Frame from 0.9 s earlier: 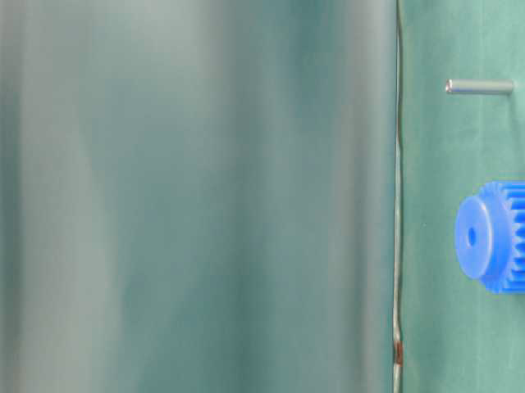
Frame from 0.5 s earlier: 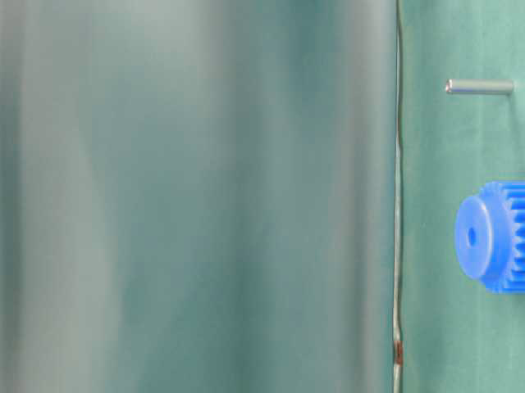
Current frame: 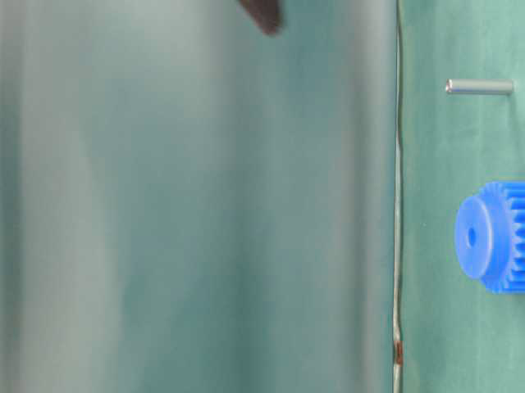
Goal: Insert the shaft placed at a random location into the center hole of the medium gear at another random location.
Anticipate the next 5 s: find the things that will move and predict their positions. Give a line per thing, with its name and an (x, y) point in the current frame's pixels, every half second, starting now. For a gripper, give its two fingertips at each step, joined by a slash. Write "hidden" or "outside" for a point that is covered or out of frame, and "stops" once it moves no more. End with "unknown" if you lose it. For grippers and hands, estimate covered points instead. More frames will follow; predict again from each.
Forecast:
silver metal shaft: (480, 87) (480, 87) (480, 87) (480, 87) (468, 86) (404, 83) (338, 78) (349, 89) (360, 99) (372, 139) (388, 225)
black robot gripper: (273, 32)/(267, 28) (406, 81)/(386, 78) (440, 92)/(417, 87) (458, 98)/(440, 94) (443, 98)/(435, 96) (378, 94)/(371, 91) (312, 88)/(307, 86) (320, 99)/(316, 97) (329, 111)/(324, 108) (341, 152)/(335, 149) (358, 239)/(353, 236)

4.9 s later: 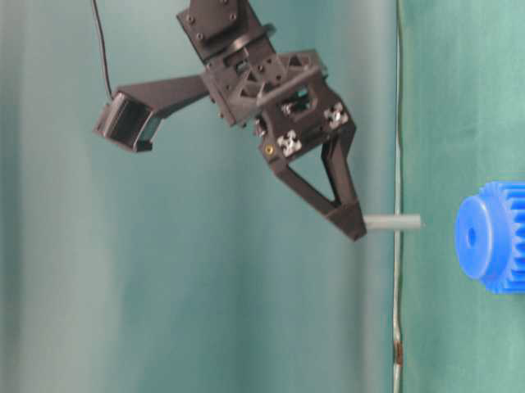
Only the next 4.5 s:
silver metal shaft: (388, 222) (386, 236) (416, 242) (437, 245) (421, 233) (448, 236) (474, 239) (491, 242) stops
black robot gripper: (358, 237)/(353, 233) (357, 249)/(352, 246) (388, 258)/(382, 254) (409, 262)/(403, 257) (393, 247)/(388, 243) (421, 251)/(416, 246) (448, 254)/(443, 249) (459, 256)/(450, 248) (429, 252)/(414, 238) (364, 228)/(353, 218)

